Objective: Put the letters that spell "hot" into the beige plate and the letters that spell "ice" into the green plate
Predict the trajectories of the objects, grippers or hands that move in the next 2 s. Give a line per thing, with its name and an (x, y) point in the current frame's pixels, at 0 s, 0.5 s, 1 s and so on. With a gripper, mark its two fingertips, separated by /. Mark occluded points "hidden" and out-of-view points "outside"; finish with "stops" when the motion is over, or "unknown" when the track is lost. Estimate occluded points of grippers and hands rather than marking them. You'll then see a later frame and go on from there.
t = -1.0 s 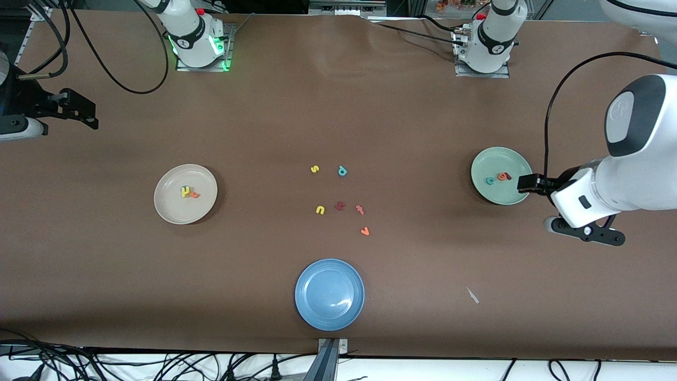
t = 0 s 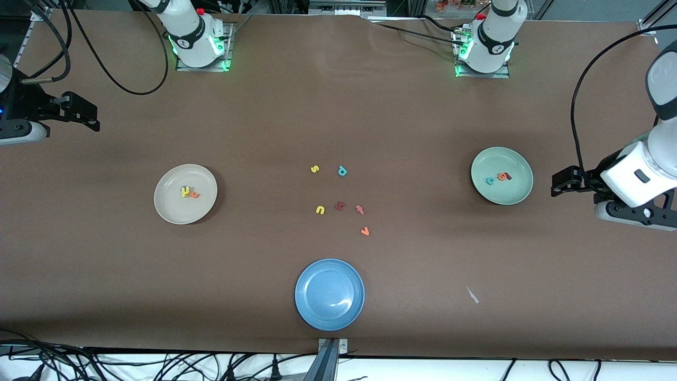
robot's left gripper: (554, 192)/(593, 198) (556, 180)/(598, 188) stops

